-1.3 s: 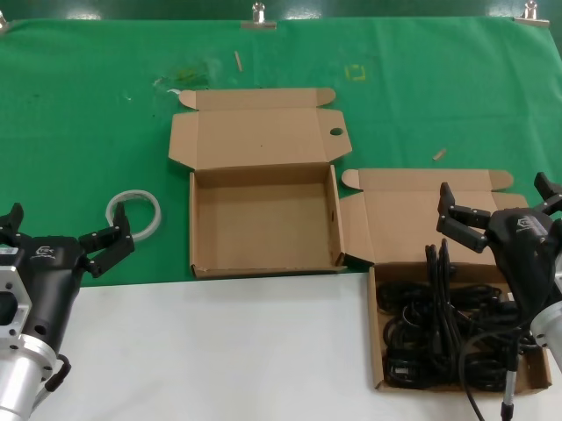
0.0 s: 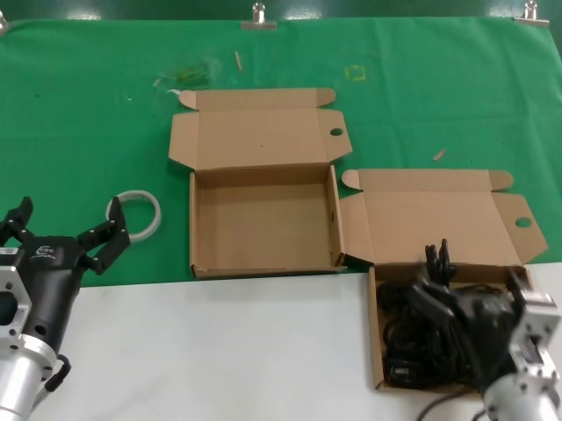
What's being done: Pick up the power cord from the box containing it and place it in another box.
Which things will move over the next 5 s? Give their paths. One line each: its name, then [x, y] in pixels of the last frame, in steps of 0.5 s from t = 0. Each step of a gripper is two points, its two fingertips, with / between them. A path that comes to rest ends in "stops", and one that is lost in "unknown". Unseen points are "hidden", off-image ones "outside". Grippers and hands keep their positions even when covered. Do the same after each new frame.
black bundled power cord: [445, 304] [445, 304] [442, 303] [437, 296] [413, 244] [350, 208] [296, 200] [282, 197] [276, 197] stops
robot's left gripper: [33, 192]/[121, 196] [52, 186]/[107, 189] [70, 184]/[91, 185] [78, 183]/[85, 184] [78, 183]/[84, 184] [78, 183]/[84, 184] [78, 183]/[84, 184] [78, 183]/[84, 184] [78, 183]/[84, 184] [75, 183]/[87, 184] [62, 185]/[99, 186]
robot's right gripper: [421, 264]/[505, 272] [430, 289]/[503, 307] [410, 280]/[464, 287] [405, 276]/[436, 279] [419, 220]/[431, 221] [320, 184]/[330, 184] [292, 180]/[302, 179] [299, 174]/[321, 172] [372, 100]/[413, 99] [399, 116]/[462, 109] [398, 143]/[473, 134]

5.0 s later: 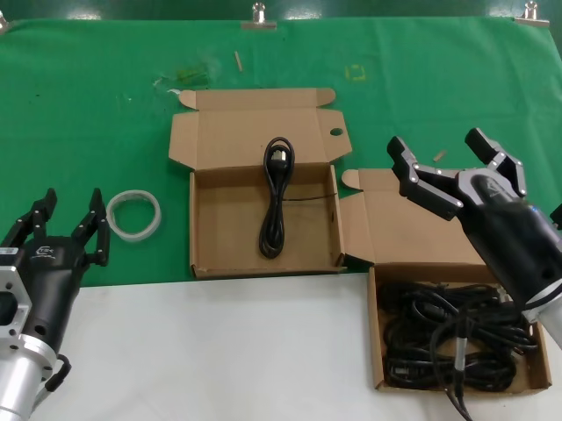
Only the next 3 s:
robot's left gripper: [62, 185]/[99, 186] [59, 185]/[101, 187] [45, 188]/[112, 191] [30, 193]/[122, 197] [26, 195]/[125, 199] stops
robot's right gripper: [398, 143]/[473, 134] [407, 162]/[487, 153] [421, 176]/[506, 167] [440, 187]/[530, 177] [447, 189]/[539, 179] stops

